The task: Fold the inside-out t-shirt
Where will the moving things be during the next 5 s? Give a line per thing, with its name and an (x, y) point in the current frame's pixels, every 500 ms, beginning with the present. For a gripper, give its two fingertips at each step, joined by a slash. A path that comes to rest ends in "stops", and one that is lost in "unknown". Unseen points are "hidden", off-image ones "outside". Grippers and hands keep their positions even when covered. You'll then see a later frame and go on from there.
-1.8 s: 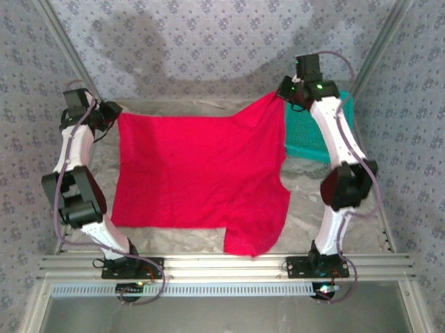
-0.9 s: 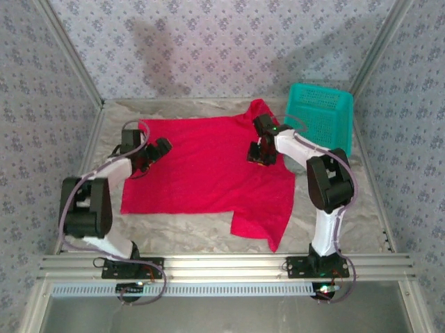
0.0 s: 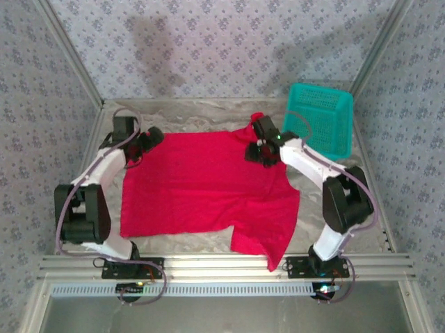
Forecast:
red t-shirt: (218, 187) (218, 187) (218, 186) (218, 184) (217, 181) (217, 181) (212, 178) (197, 167) (201, 164) (204, 160) (209, 157)
robot's left gripper: (142, 151)/(159, 137) (150, 160)/(166, 146) (150, 161)/(166, 149) (151, 162)/(167, 149) (154, 164)/(169, 152) (159, 147)/(173, 134) (139, 143)/(150, 127) (137, 135)/(148, 120) (142, 172)/(158, 158) (141, 175)/(155, 161) (120, 173)/(135, 157)
robot's right gripper: (250, 157)/(261, 160) (248, 142)/(256, 145) (248, 132)/(249, 132) (245, 110)/(246, 110) (233, 102)/(240, 108) (241, 121)/(250, 126) (242, 123)/(251, 128) (245, 107)/(254, 112) (232, 154)/(243, 156) (249, 160)/(259, 163) (255, 158)/(267, 160)

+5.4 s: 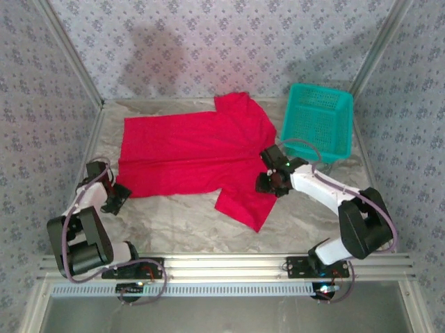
red t-shirt: (209, 157) (209, 157) (209, 157) (209, 157) (203, 146) (192, 131) (200, 145) (206, 166) (211, 182) stops
robot's left gripper: (120, 207)/(127, 196) (117, 202)/(124, 189) (117, 202)/(123, 192) (118, 197)/(118, 197) (109, 163)/(109, 163) (54, 89)/(54, 89) (34, 64)/(34, 64) (118, 115)/(118, 115) (123, 133)/(134, 121) (141, 161)/(151, 148) (140, 163)/(150, 150)
robot's right gripper: (260, 188)/(271, 190) (256, 211)/(269, 212) (251, 227)/(266, 227) (263, 226)/(264, 226) (259, 170)/(260, 170) (311, 97)/(311, 97) (358, 56)/(359, 56) (275, 84)/(276, 84) (247, 116)/(261, 116) (245, 123)/(257, 127) (246, 130)/(248, 131)

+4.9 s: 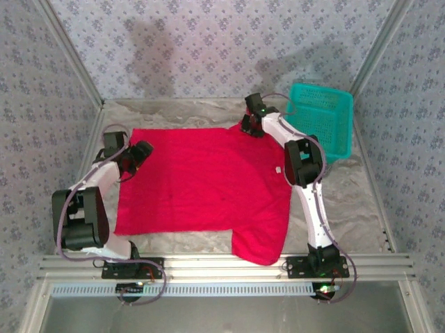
red t-shirt: (211, 182) (211, 182) (211, 181) (211, 181) (197, 174) (197, 174) (195, 175) (197, 175) (200, 166) (202, 158) (202, 158)
robot's left gripper: (140, 162)/(150, 149) (142, 165)/(151, 153) (154, 162)/(164, 150) (145, 146)/(153, 133) (122, 144)/(129, 131) (148, 166)/(159, 154) (132, 180)/(142, 166) (138, 177)/(150, 164) (143, 152)/(154, 140) (116, 163)/(126, 148) (110, 201)/(117, 187)
robot's right gripper: (245, 129)/(251, 132) (240, 113)/(241, 114) (232, 119)/(240, 124) (233, 137)/(243, 140) (245, 127)/(256, 130) (226, 152)/(238, 155) (255, 162)/(266, 167) (227, 165)/(239, 167) (235, 147)/(246, 150) (235, 152)/(247, 153) (248, 185)/(262, 186)

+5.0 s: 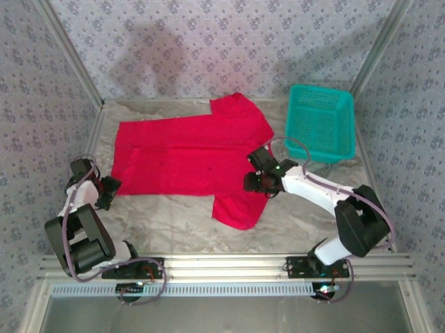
robot's left gripper: (111, 201)/(117, 187) (114, 195)/(115, 194) (115, 190)/(115, 189) (115, 187)/(115, 187) (111, 174)/(111, 174) (116, 192)/(122, 180) (116, 204)/(122, 193) (117, 198)/(117, 198) (113, 180)/(113, 180) (114, 189)/(121, 177) (111, 193)/(118, 183)
robot's right gripper: (249, 185)/(262, 186) (250, 215)/(260, 215) (247, 227)/(258, 227) (251, 218)/(251, 218) (249, 193)/(249, 194) (250, 191)/(251, 191) (246, 188)/(247, 189) (250, 194)/(250, 194) (255, 188)/(255, 188) (258, 183)/(259, 183) (258, 184)/(259, 184)

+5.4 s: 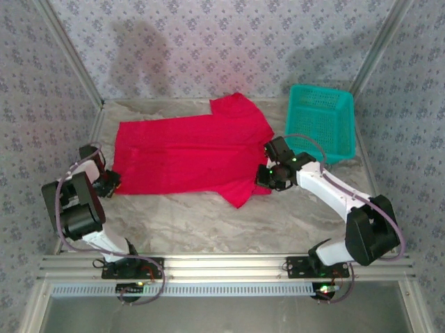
red t-shirt: (200, 153) (195, 139) (172, 126) (185, 145) (202, 169) (210, 177) stops
robot's left gripper: (113, 192)/(116, 188) (111, 170)/(111, 170) (60, 94)/(60, 94) (33, 76)/(33, 76) (103, 106)/(103, 106) (123, 135)/(133, 124) (148, 169)/(158, 157) (134, 173)/(143, 160) (134, 171)/(143, 159) (145, 172)/(156, 161) (146, 164)/(157, 152)
robot's right gripper: (258, 183)/(259, 183) (263, 174)/(263, 174) (289, 104)/(289, 104) (347, 78)/(348, 78) (284, 82)/(285, 82) (253, 112)/(263, 117) (240, 139)/(249, 142) (243, 126)/(252, 130) (246, 128)/(247, 128) (226, 94)/(236, 102) (229, 124)/(243, 129)

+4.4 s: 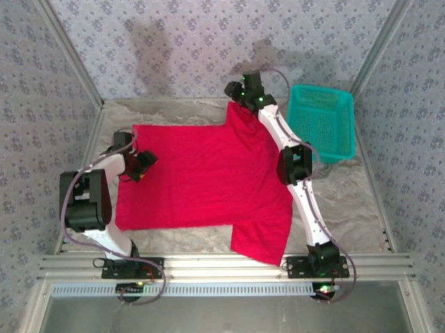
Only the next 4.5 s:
red t-shirt: (211, 178) (210, 177) (209, 176) (203, 154) (203, 154) (203, 154) (203, 154) (204, 153) (203, 156) (200, 162)
robot's left gripper: (144, 173)/(154, 162) (147, 165)/(158, 153) (144, 163)/(154, 151) (141, 139)/(150, 128) (116, 150)/(127, 138) (110, 192)/(116, 184) (116, 194)/(116, 194) (110, 182)/(110, 182) (111, 184)/(111, 184) (109, 188)/(109, 188)
robot's right gripper: (229, 89)/(236, 95) (230, 118)/(243, 124) (240, 150)/(254, 154) (235, 124)/(249, 128) (226, 132)/(242, 135) (250, 177)/(265, 179) (254, 189)/(266, 190) (254, 232)/(267, 232) (264, 233)/(264, 233) (268, 232)/(269, 232)

